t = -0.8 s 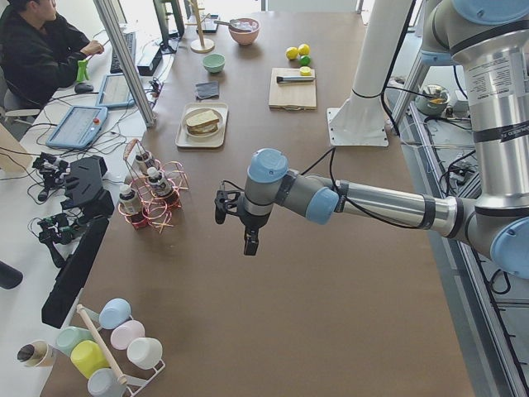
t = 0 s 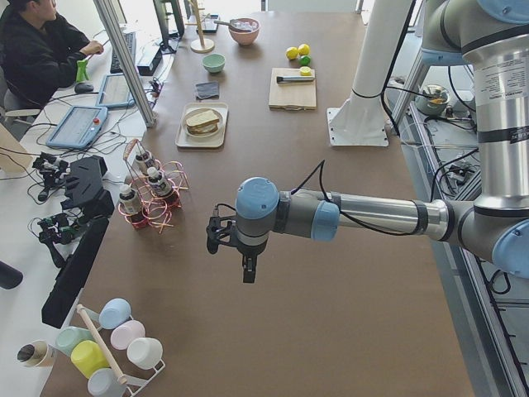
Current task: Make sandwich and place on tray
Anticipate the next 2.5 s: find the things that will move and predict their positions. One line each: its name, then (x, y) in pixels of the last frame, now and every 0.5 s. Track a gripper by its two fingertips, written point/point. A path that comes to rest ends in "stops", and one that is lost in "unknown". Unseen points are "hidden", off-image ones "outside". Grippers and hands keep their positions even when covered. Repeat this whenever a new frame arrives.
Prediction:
robot's left gripper: (248, 278)/(249, 248) (240, 288)/(242, 257) (242, 290)/(244, 259) stops

